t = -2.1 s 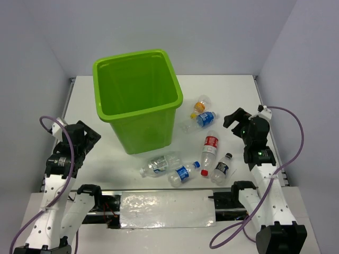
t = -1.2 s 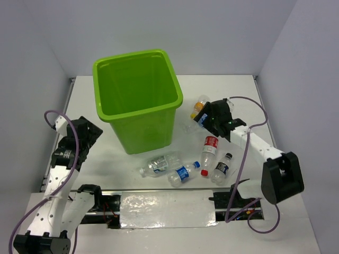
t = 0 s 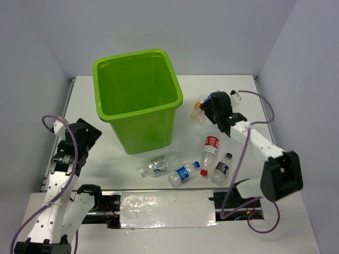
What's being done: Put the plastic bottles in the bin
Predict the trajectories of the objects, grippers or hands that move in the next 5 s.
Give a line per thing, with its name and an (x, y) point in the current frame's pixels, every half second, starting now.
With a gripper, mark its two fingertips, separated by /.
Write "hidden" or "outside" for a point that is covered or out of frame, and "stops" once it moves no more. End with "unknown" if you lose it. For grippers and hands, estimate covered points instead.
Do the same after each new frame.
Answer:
green plastic bin: (138, 99) (138, 99) (138, 99) (138, 99) (138, 99) (138, 99) (138, 99) (138, 99) (138, 99) (136, 99) (130, 98)
blue-label bottle with white cap: (206, 108) (190, 48) (135, 68) hidden (135, 115) hidden hidden hidden hidden hidden hidden
red-label bottle with red cap: (209, 152) (209, 152) (209, 152) (209, 152) (209, 152) (209, 152) (209, 152) (210, 142) (208, 112) (189, 73) (152, 82)
robot's left gripper: (83, 144)/(95, 129) (81, 146)/(93, 131) (77, 151)/(89, 135) (74, 151)/(88, 136) (77, 150)/(94, 138) (86, 152)/(101, 140) (93, 146)/(107, 134) (89, 144)/(102, 131) (90, 141)/(103, 128) stops
robot's right gripper: (202, 105)/(209, 114) (179, 58)/(192, 55) (127, 91)/(141, 81) (129, 86)/(146, 73) (167, 73)/(186, 65) (210, 116)/(228, 122) (204, 138)/(222, 144) (206, 141)/(215, 144) (210, 96)/(220, 99) (179, 59)/(188, 58) (142, 66)/(154, 59)

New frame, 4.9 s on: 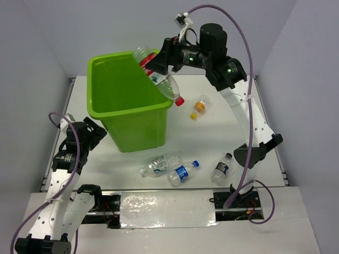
red-label bottle with red cap: (157, 75) (130, 116) (127, 117) stops
small orange-label bottle: (200, 106) (200, 106) (200, 106) (200, 106) (201, 106) (202, 107) (199, 96) (173, 60) (145, 62) hidden hidden
robot's left gripper: (90, 142)/(103, 129) (88, 144)/(101, 130) (86, 147)/(98, 133) (83, 149)/(97, 135) (86, 148)/(99, 134) (85, 148)/(98, 134) (85, 154)/(98, 140) (97, 162)/(110, 150) (99, 158)/(114, 151) (113, 159)/(126, 163) (117, 156)/(128, 162)
robot's right gripper: (146, 65)/(157, 60) (140, 70)/(155, 63) (166, 70)/(184, 63) (203, 90)/(222, 95) (196, 99)/(211, 105) (199, 102)/(209, 108) (205, 92)/(215, 96) (168, 45)/(181, 40) (127, 75)/(139, 64) (128, 86)/(144, 73) (166, 70)/(182, 63)

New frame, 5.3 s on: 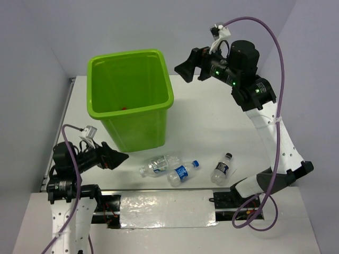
black-label bottle with black cap: (221, 169) (221, 169) (221, 169) (221, 169) (220, 166) (218, 142) (201, 84) (164, 63) (142, 79) hidden hidden
robot's left gripper: (117, 151)/(128, 154) (116, 148)/(127, 149) (105, 153)/(118, 145) (98, 157)/(111, 145) (100, 153)/(113, 141) (103, 156)/(117, 144) (107, 167)/(121, 156) (119, 174)/(134, 166) (127, 178)/(145, 175) (146, 170)/(162, 179) (148, 158)/(163, 169)
robot's right gripper: (176, 68)/(193, 61) (183, 67)/(199, 63) (212, 115)/(230, 122) (218, 156)/(236, 163) (213, 164)/(223, 169) (211, 146)/(221, 151) (204, 78)/(215, 79) (146, 63)/(158, 59) (132, 82)/(149, 71) (175, 100)/(192, 91) (197, 121)/(214, 118)

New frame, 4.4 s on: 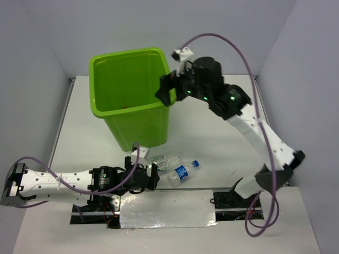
blue-label bottle with blue cap: (182, 173) (182, 173) (182, 173) (182, 173) (184, 174) (188, 176) hidden hidden (198, 134) (171, 72) (142, 79)
large clear bottle with white cap: (161, 164) (161, 164) (164, 163) (169, 160) stops
robot's left gripper: (142, 172)/(159, 178) (151, 162)/(166, 174) (155, 161)/(168, 173) (166, 157)/(179, 168) (169, 163)/(181, 177) (180, 172)/(191, 187) (182, 173)/(193, 188) (187, 173)/(195, 182) (200, 141)/(209, 152) (162, 73)/(177, 79) (133, 81)/(153, 86)
robot's right gripper: (156, 93)/(173, 82) (197, 119)/(214, 114) (198, 125)/(215, 122) (202, 127)/(219, 124) (204, 127)/(221, 125) (224, 129)/(241, 136) (221, 133)/(238, 140) (225, 132)/(242, 140) (229, 132)/(246, 141) (227, 131)/(244, 139) (226, 131)/(243, 139)

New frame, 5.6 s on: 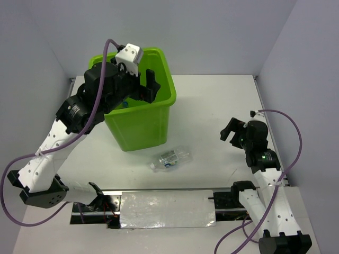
large clear bottle with white cap: (171, 159) (171, 159) (171, 159) (171, 159) (171, 159) (182, 153) (202, 115) (181, 72) (146, 85) (140, 103) (139, 108)
robot's left gripper: (139, 76)/(160, 85) (190, 102)/(205, 120) (185, 142)/(196, 158) (170, 145)/(183, 159) (168, 153)/(180, 165) (176, 153)/(184, 161) (203, 122)/(211, 135) (176, 64)/(189, 73) (132, 78)/(149, 80) (126, 72)/(146, 74) (57, 77)/(78, 66)

